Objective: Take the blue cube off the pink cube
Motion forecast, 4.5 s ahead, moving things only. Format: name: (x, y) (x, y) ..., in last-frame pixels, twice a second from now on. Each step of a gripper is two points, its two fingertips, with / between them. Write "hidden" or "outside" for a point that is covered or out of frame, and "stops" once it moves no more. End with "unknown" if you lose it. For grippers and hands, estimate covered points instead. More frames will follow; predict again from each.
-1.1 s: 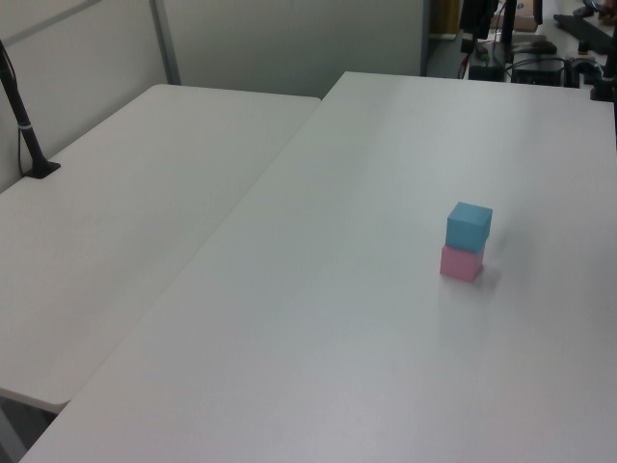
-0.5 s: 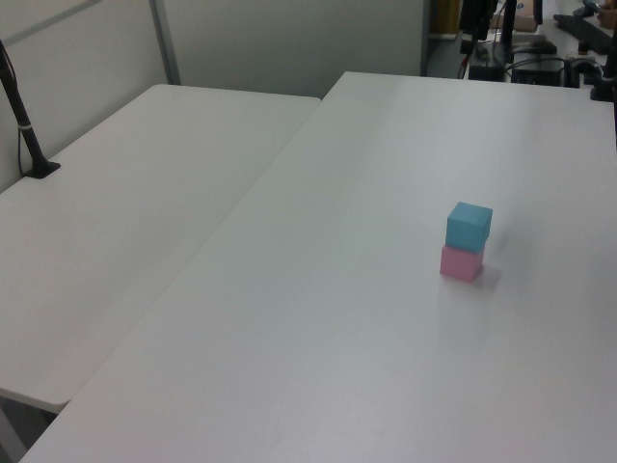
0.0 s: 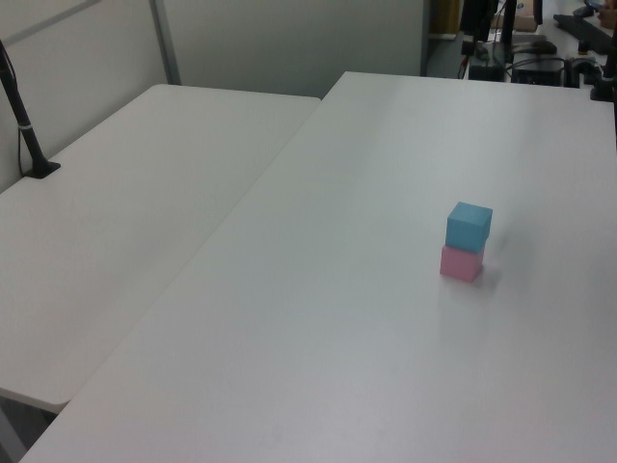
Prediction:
blue cube: (469, 227) (469, 227) (469, 227) (469, 227) (461, 220) (449, 209) (418, 193) (403, 205) (397, 213) (396, 214)
gripper: (482, 40)/(469, 54) (481, 66)/(471, 83) (480, 138)/(467, 161) (473, 187)/(458, 212) (473, 212)/(457, 237) (457, 211)/(446, 227) (419, 182)/(411, 195) (400, 200)/(393, 214) (398, 191)/(388, 214) (416, 132)/(400, 153)

